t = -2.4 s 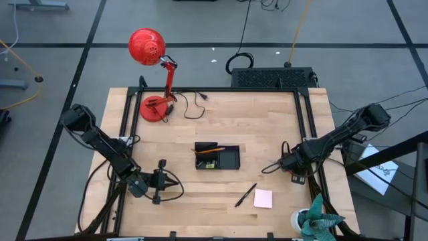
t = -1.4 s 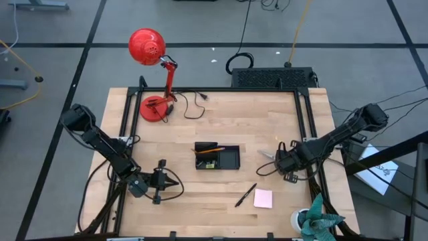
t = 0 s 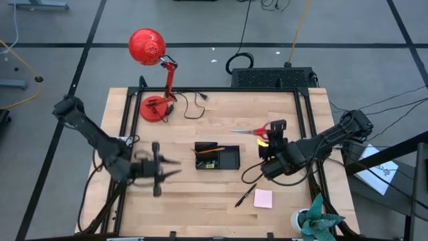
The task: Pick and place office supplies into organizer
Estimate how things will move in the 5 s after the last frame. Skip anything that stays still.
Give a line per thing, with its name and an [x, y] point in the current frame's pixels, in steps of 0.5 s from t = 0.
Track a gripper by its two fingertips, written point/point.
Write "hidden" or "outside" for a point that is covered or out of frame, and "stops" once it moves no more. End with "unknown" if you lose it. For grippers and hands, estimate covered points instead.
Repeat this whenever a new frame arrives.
red-handled scissors: [255, 132] [247, 132] [235, 136] [227, 136] [223, 124] stops
robot's left gripper: [182, 164]/[183, 171] [196, 127]/[197, 137] [206, 132]/[205, 141] [208, 128]/[207, 137] [209, 120]/[210, 127] [210, 118]/[211, 126] [213, 120]/[213, 127] [221, 121]/[221, 128] [222, 119]/[223, 126] [222, 122]/[222, 123] [223, 124]/[223, 124]
robot's right gripper: [269, 131]/[269, 131] [265, 124]/[265, 123] [249, 123]/[249, 123] [238, 130]/[238, 130] [231, 119]/[231, 119] [231, 115]/[231, 115] [229, 115]/[229, 115] [228, 115]/[228, 115] [228, 117]/[228, 117] [229, 118]/[229, 118] [229, 121]/[228, 121]

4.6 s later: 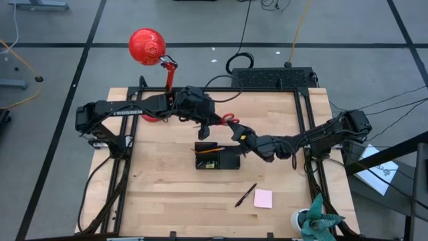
red-handled scissors: [221, 123] [222, 123] [223, 124] [225, 120] [226, 119] [223, 127] [220, 135] [218, 142] stops
robot's left gripper: [222, 123]/[222, 124] [223, 124]/[223, 124] [224, 124]/[224, 125] [227, 124]/[227, 125] [227, 115]/[227, 116] [219, 124]/[218, 125] [218, 140]/[218, 141] [218, 138]/[218, 139] [220, 137]/[220, 139] [219, 136]/[219, 138] [218, 129]/[217, 142]
robot's right gripper: [229, 120]/[228, 120] [229, 121]/[228, 120] [229, 124]/[227, 123] [229, 131]/[228, 129] [232, 141]/[232, 138] [237, 143]/[241, 137] [239, 147]/[242, 138] [233, 149]/[235, 138] [232, 145]/[233, 138] stops

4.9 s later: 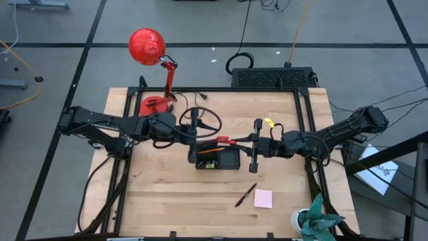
red-handled scissors: [218, 141] [219, 140] [219, 140] [220, 141] [217, 142] [211, 143] [208, 143] [210, 144] stops
robot's left gripper: [219, 130]/[218, 141] [192, 135]/[191, 148] [178, 143]/[178, 144] [176, 153]/[176, 153] stops
robot's right gripper: [231, 141]/[232, 140] [232, 140]/[232, 139] [232, 138]/[232, 137] [232, 138]/[232, 136] [228, 137]/[228, 135] [217, 139]/[217, 137] [214, 138]/[214, 137] [214, 141]/[214, 137] [214, 146]/[214, 138] [224, 138]/[225, 128] [253, 144]/[253, 144]

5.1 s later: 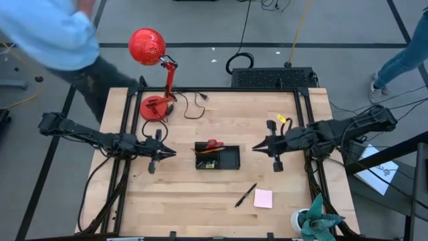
robot's left gripper: [176, 153]/[176, 155] [176, 155]/[176, 157] [173, 163]/[173, 166] [182, 177]/[181, 179] [202, 200]/[201, 203] [222, 208]/[222, 210] [237, 197]/[238, 200] [245, 201]/[245, 205] [243, 196]/[245, 208] [240, 195]/[241, 206] [232, 187]/[234, 197]
robot's right gripper: [254, 148]/[254, 147] [261, 140]/[261, 140] [265, 138]/[265, 138] [267, 137]/[267, 137] [266, 136]/[266, 136] [274, 146]/[274, 146] [285, 151]/[285, 151] [285, 145]/[285, 145] [281, 143]/[281, 143] stops

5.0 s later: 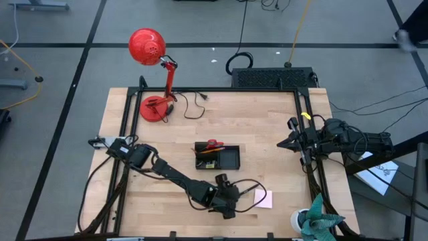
black pen: [245, 191] [245, 191] [245, 191] hidden hidden hidden [217, 141] [204, 133] [190, 128] [189, 123] [191, 137]
robot's left gripper: [232, 187]/[234, 197] [236, 185]/[238, 195] [235, 190]/[235, 191] [238, 192]/[238, 194] [233, 187]/[233, 189] [213, 170]/[213, 171] [212, 155]/[212, 156] [190, 128]/[190, 130] [173, 121]/[173, 122] [183, 119]/[182, 120] [189, 138]/[188, 139]
robot's right gripper: [279, 144]/[279, 144] [279, 144]/[279, 144] [279, 144]/[279, 144] [279, 144]/[279, 144] [279, 144]/[279, 144] [278, 144]/[278, 144] [275, 145]/[275, 145] [273, 145]/[273, 145] [270, 138]/[270, 138] stops

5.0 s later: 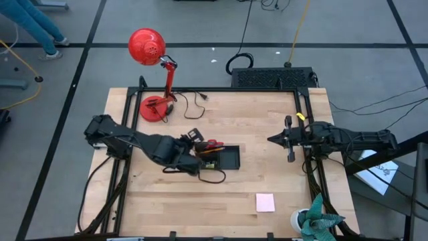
black pen: [191, 137] [199, 137] [200, 136] [200, 138] [199, 142] stops
robot's left gripper: [189, 138]/[188, 139] [194, 134]/[193, 134] [197, 134]/[196, 135] [197, 135]/[196, 136] [197, 142]/[195, 142] [198, 143]/[197, 143] [201, 141]/[196, 142] [206, 137]/[194, 139] [204, 136]/[193, 140] [189, 150]/[189, 153] [187, 182]/[187, 182]

